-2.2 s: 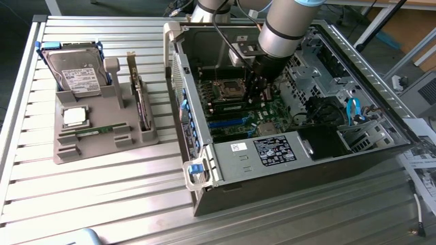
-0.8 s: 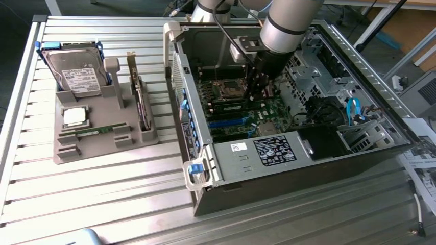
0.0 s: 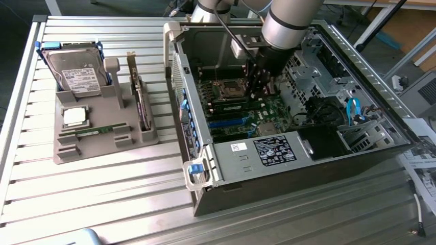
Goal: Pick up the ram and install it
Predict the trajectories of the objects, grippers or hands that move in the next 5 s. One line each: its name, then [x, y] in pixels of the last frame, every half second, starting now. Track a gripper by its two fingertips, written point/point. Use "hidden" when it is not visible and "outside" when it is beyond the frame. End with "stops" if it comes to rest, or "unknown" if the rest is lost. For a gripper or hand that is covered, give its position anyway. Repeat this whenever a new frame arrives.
gripper: [249, 95]/[251, 100] [250, 94]/[252, 99] [251, 92]/[253, 97] [252, 90]/[254, 95] [253, 87]/[255, 92] [254, 85]/[256, 90] [255, 82]/[257, 87] [256, 79]/[259, 84] [257, 76]/[260, 81] stops

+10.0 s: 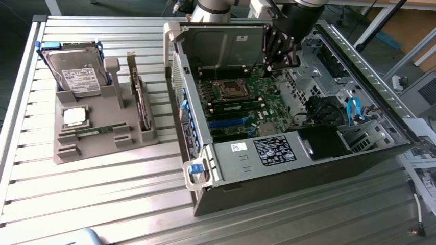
gripper: [267, 75]/[267, 75] [270, 75]/[270, 75] [274, 74]/[274, 75] [277, 74]/[277, 74] [277, 74]/[277, 74] [276, 75]/[277, 75] [276, 76]/[276, 76] [275, 78]/[275, 78] [274, 79]/[274, 79] stops

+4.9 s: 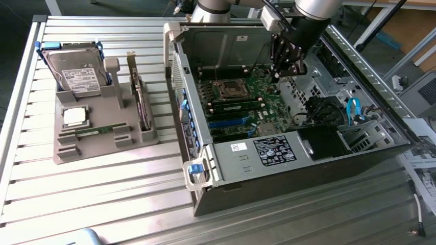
gripper: [273, 81]/[273, 81] [273, 82]/[273, 82] [272, 83]/[272, 83] [271, 84]/[272, 85] [271, 86]/[271, 86] [270, 87]/[270, 87] [270, 88]/[270, 88] [269, 90]/[269, 90] [268, 91]/[268, 91] stops

